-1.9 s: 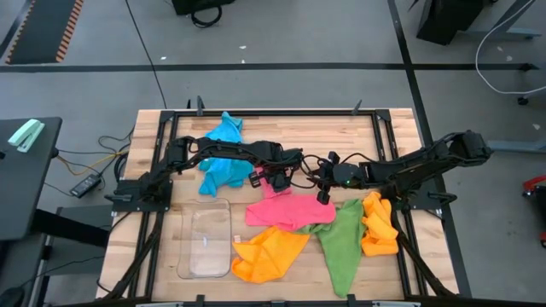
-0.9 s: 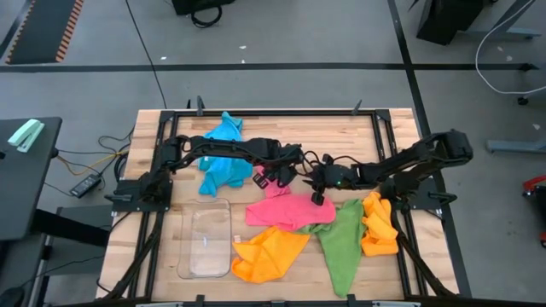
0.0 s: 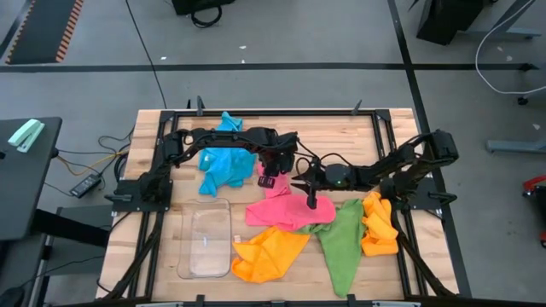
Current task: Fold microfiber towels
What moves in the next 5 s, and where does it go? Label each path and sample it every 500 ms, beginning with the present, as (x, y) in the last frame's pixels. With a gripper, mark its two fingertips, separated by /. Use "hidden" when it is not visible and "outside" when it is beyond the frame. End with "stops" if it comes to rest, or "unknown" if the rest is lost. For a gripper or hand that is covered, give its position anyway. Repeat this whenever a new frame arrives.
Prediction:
robot's left gripper: (277, 173)/(277, 175) (274, 174)/(273, 175) (283, 154)/(283, 155) (289, 157)/(289, 157) (283, 162)/(283, 167) (279, 161)/(280, 174) (275, 166)/(276, 176) (275, 169)/(276, 177) (277, 166)/(277, 175) (271, 162)/(272, 171) (273, 161)/(274, 170)
robot's right gripper: (291, 184)/(292, 179) (296, 184)/(297, 179) (300, 185)/(300, 179) (308, 183)/(307, 177) (306, 183)/(305, 176) (305, 183)/(305, 176) (305, 183)/(305, 176) (305, 183)/(305, 176) (300, 183)/(299, 177) (280, 189)/(280, 180) (271, 191)/(271, 177)

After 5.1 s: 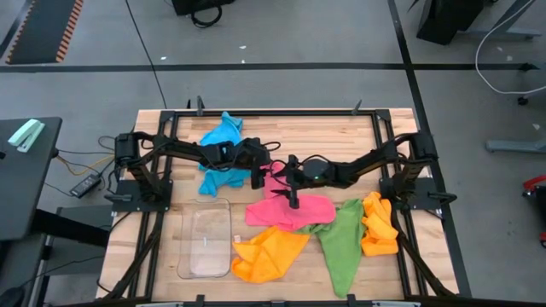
robot's left gripper: (272, 162)/(273, 170) (275, 164)/(276, 172) (275, 167)/(275, 173) (274, 167)/(275, 173) (274, 167)/(275, 173) (274, 168)/(275, 173) (274, 168)/(275, 174) (275, 167)/(275, 172) (273, 169)/(271, 176) (272, 172)/(269, 179) (264, 177)/(261, 183)
robot's right gripper: (271, 191)/(271, 177) (274, 200)/(273, 188) (282, 204)/(281, 192) (280, 200)/(279, 188) (285, 202)/(286, 190) (286, 196)/(286, 184) (289, 191)/(290, 178) (290, 191)/(290, 178) (291, 191)/(291, 179) (294, 183)/(293, 169) (296, 179)/(296, 166)

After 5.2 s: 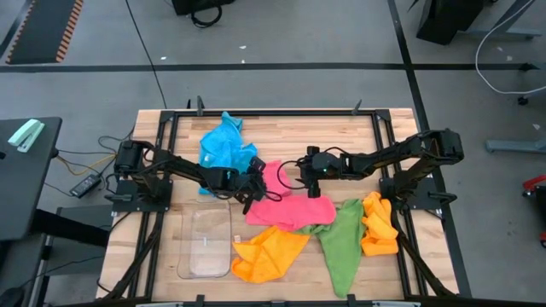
robot's right gripper: (296, 179)/(296, 166) (296, 179)/(296, 164) (295, 180)/(296, 164) (293, 180)/(294, 164) (297, 176)/(297, 160) (295, 176)/(290, 163) (293, 175)/(290, 160) (295, 180)/(291, 166) (296, 178)/(289, 167) (288, 179)/(280, 168) (291, 172)/(281, 163)

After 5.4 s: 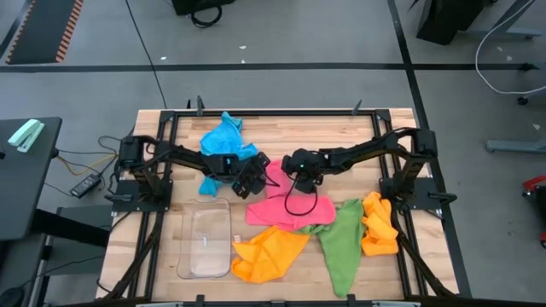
robot's left gripper: (266, 171)/(261, 177) (273, 162)/(269, 168) (273, 161)/(270, 166) (274, 163)/(271, 168) (272, 163)/(269, 168) (265, 162)/(263, 168) (265, 168)/(263, 174) (268, 175)/(265, 187) (271, 172)/(270, 186) (269, 169)/(270, 183) (264, 174)/(265, 182)
robot's right gripper: (296, 177)/(284, 172) (294, 180)/(282, 175) (293, 184)/(281, 179) (290, 185)/(283, 181) (288, 185)/(286, 185) (287, 179)/(287, 179) (286, 176)/(286, 176) stops

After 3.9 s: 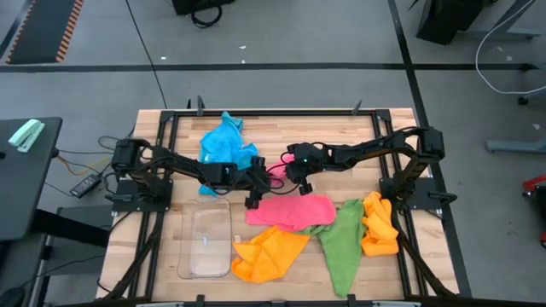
small folded pink towel: (278, 171) (278, 170) (278, 170) (278, 170) (278, 170) (277, 170) (277, 171) (276, 171) (273, 171) (261, 172) (249, 175)
robot's left gripper: (272, 175)/(270, 189) (270, 169)/(271, 184) (265, 176)/(265, 185) (265, 169)/(267, 185) (266, 166)/(268, 186) (273, 161)/(276, 180) (277, 167)/(279, 182) (277, 173)/(278, 179) (267, 171)/(268, 173) (255, 168)/(255, 170) (245, 169)/(246, 170)
robot's right gripper: (283, 174)/(283, 174) (283, 174)/(283, 174) (283, 174)/(283, 174) (283, 174)/(283, 174) (283, 174)/(283, 173) (282, 177)/(282, 176) (282, 176)/(282, 176) (283, 180)/(283, 175) (286, 174)/(286, 165) (289, 167)/(290, 158) (291, 166)/(291, 157)

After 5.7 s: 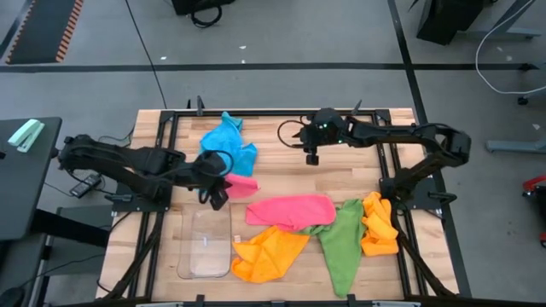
small folded pink towel: (237, 185) (224, 204) (209, 228) (204, 243) (205, 242) (205, 242) (206, 241) (207, 238) (208, 226) (208, 218) (206, 217)
robot's left gripper: (231, 184)/(232, 185) (217, 205)/(218, 206) (205, 230)/(205, 231) (204, 244)/(204, 245) (208, 240)/(208, 242) (206, 239)/(206, 241) (207, 239)/(207, 242) (208, 232)/(207, 234) (212, 221)/(211, 223) (210, 215)/(209, 216) (209, 214)/(208, 215)

